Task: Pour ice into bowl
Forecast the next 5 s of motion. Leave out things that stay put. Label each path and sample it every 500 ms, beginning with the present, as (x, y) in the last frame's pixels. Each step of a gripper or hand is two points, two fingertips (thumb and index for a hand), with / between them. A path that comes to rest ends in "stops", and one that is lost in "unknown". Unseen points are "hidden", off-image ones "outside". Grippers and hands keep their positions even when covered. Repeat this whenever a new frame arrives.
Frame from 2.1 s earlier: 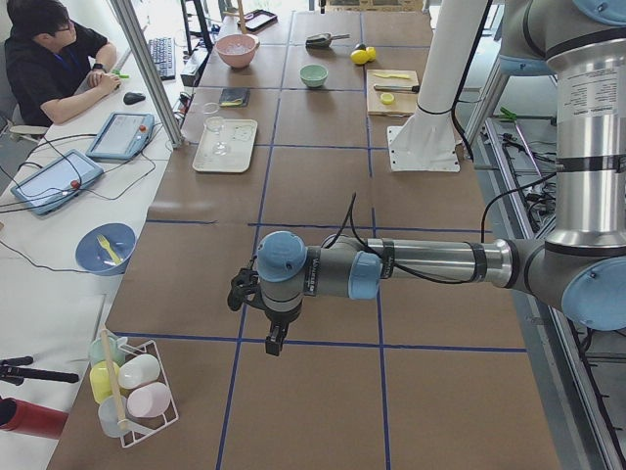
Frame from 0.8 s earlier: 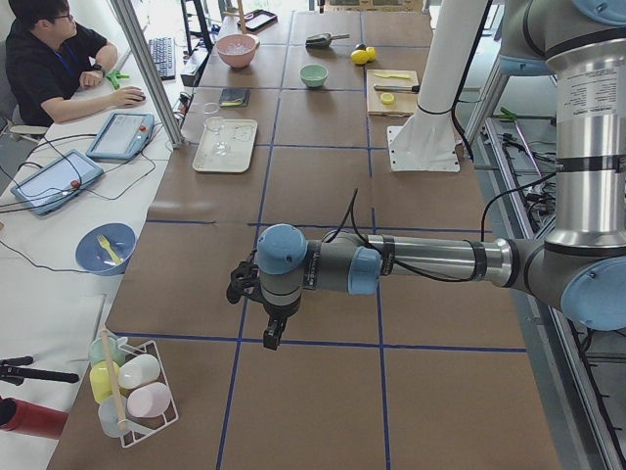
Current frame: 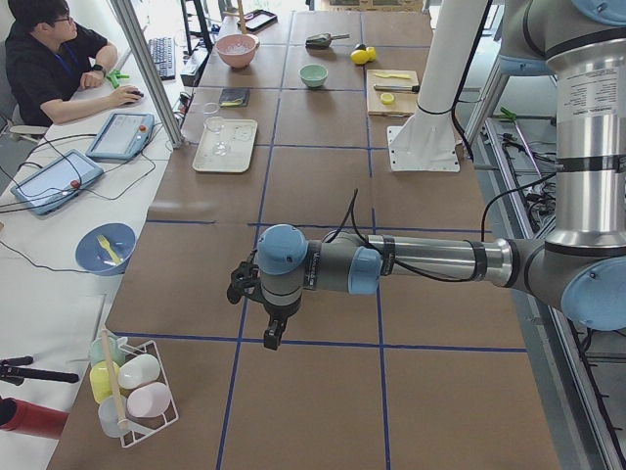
green bowl: (313, 75) (313, 75) (313, 75) (312, 77) (311, 78) (306, 85) (302, 103) (305, 129) (305, 153) (305, 169) (305, 169)
robot's left gripper: (276, 342)/(289, 308) (276, 342)/(289, 308) (276, 342)/(289, 308) (276, 342)/(289, 308) (277, 340)/(290, 306) (277, 339)/(289, 305) (276, 338)/(289, 304) (274, 337)/(288, 303) (275, 335)/(288, 301) (275, 335)/(289, 301) (267, 325)/(282, 292)
robot's right gripper: (309, 5)/outside (310, 18)/(304, 13) (312, 54)/(306, 46) (310, 72)/(305, 64) (308, 72)/(307, 70) (303, 72)/(302, 72) (299, 94)/(299, 93) (304, 128)/(304, 127) (305, 156)/(305, 156) (302, 156)/(302, 148) (284, 116)/(283, 105)

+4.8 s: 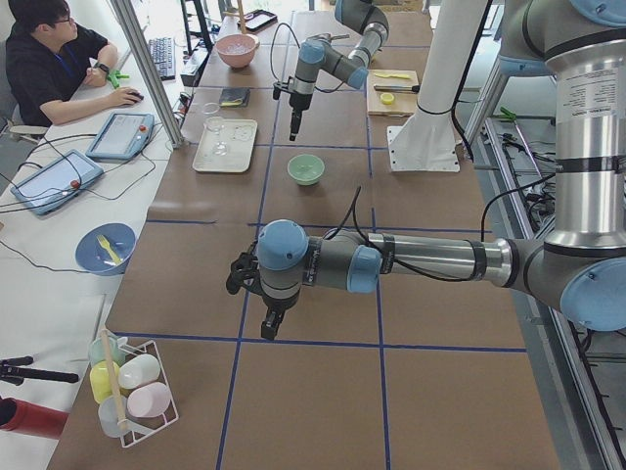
robot's left gripper: (273, 331)/(287, 298) (256, 313)/(274, 282) (234, 288)/(259, 262) (230, 246)/(255, 222) (259, 232)/(277, 207) (286, 235)/(295, 210) (303, 253)/(307, 228) (306, 266)/(309, 241) (304, 271)/(306, 248) (299, 274)/(301, 251) (291, 281)/(292, 259)
robot's right gripper: (292, 139)/(293, 128) (277, 84)/(274, 74) (278, 43)/(271, 34) (295, 19)/(288, 11) (298, 16)/(292, 8) stops

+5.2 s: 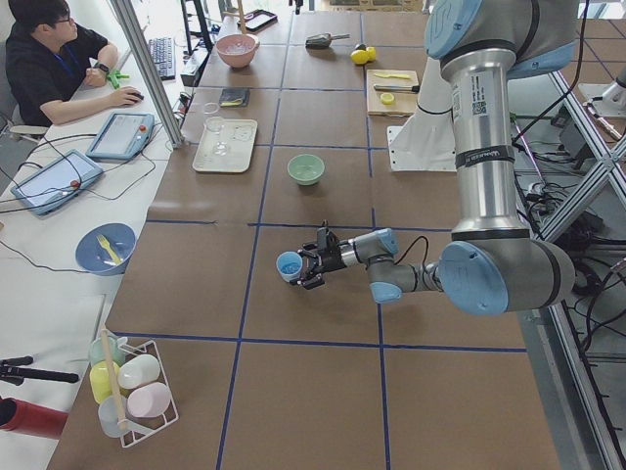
light blue cup: (290, 266) (289, 265) (287, 265) (285, 263) (283, 259) (282, 239) (280, 214) (279, 190) (282, 179) (287, 174) (292, 169)
robot's left gripper: (290, 282)/(291, 259) (289, 281)/(289, 258) (283, 279)/(284, 256) (281, 280)/(281, 257) (277, 275)/(278, 258) (274, 241)/(278, 226) (270, 196)/(278, 187) (268, 189)/(277, 187) (267, 178)/(275, 187) (274, 165)/(282, 175) (283, 160)/(291, 172)

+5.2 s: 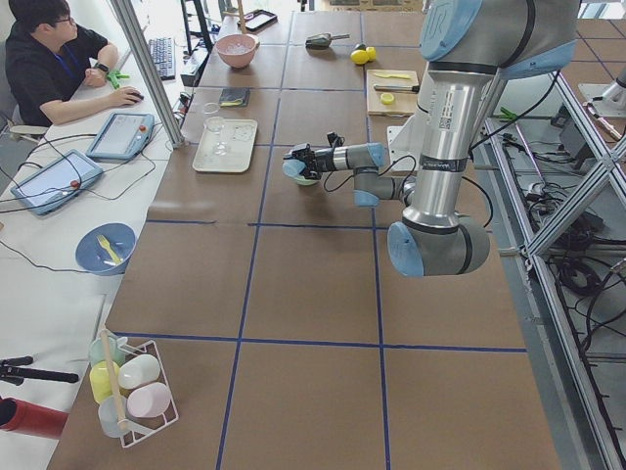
light blue cup: (293, 167) (293, 166) (294, 163) (294, 159) (295, 155) (298, 153) (301, 152) (302, 159) (297, 189) (292, 219) (288, 248)
robot's left gripper: (284, 159)/(291, 172) (285, 157)/(290, 172) (285, 156)/(290, 173) (285, 156)/(290, 173) (287, 147)/(291, 164) (292, 147)/(301, 157) (291, 150)/(302, 154) (291, 162)/(301, 155) (289, 196)/(295, 182) (283, 238)/(285, 220) (282, 263)/(282, 245)

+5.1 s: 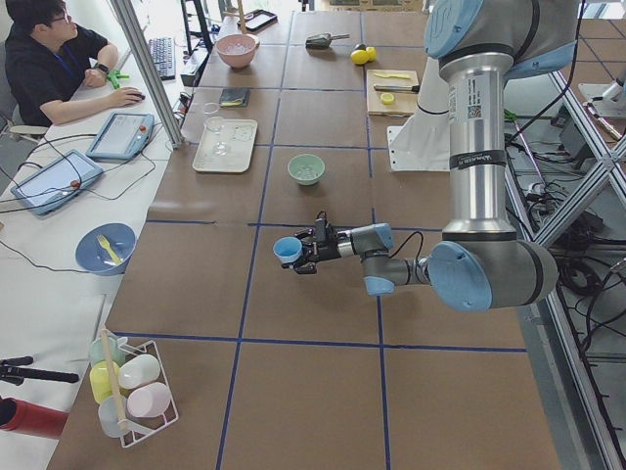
light blue cup: (288, 252) (288, 259) (290, 262) (292, 263) (293, 264) (293, 264) (293, 264) hidden hidden hidden hidden
hand on the left: (95, 71)/(85, 79) (95, 71)/(85, 79) (90, 63)/(86, 72) (85, 54)/(88, 63) (81, 48)/(89, 57) outside outside outside outside outside outside
hand on the right: (132, 90)/(144, 95) (132, 90)/(144, 95) (116, 76)/(127, 81) (98, 59)/(108, 66) (86, 48)/(96, 56) outside outside outside outside outside outside
robot's left gripper: (282, 265)/(282, 247) (282, 274)/(282, 256) (283, 275)/(283, 255) (285, 276)/(285, 252) (286, 262)/(287, 237) (278, 255)/(284, 231) (250, 271)/(266, 253) (229, 312)/(251, 291) (250, 350)/(262, 316) (273, 345)/(278, 308) (275, 338)/(280, 302)
robot's right gripper: (305, 11)/(302, 3) (305, 11)/(302, 2) (305, 11)/(302, 2) (305, 11)/(302, 2) (305, 11)/(302, 2) (305, 10)/(301, 2) (301, 7)/outside (296, 13)/(290, 4) (296, 30)/(288, 24) (301, 62)/(293, 57) (308, 102)/(302, 93)

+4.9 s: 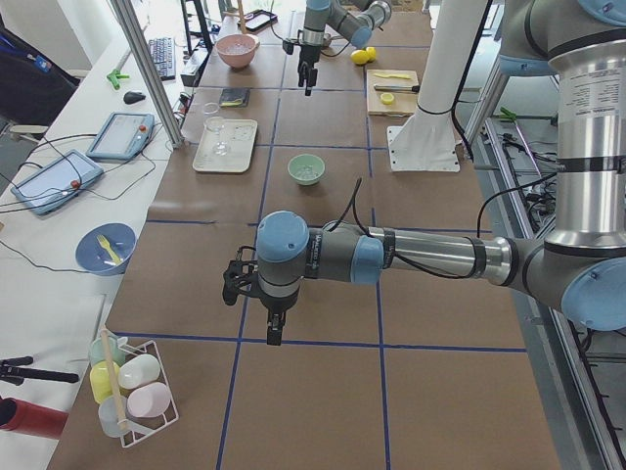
green bowl: (305, 169) (306, 170) (306, 171) (306, 171) (303, 161) (304, 138) (310, 105) (316, 71) stops
robot's right gripper: (308, 96)/(301, 87) (302, 141)/(299, 128) (301, 161)/(301, 150) (309, 163)/(309, 159) (308, 157)/(308, 157) (298, 123)/(298, 123) (299, 84)/(299, 84) (313, 65)/(313, 65) (317, 64)/(316, 64) (312, 58)/(309, 53) (306, 28)/(302, 19)

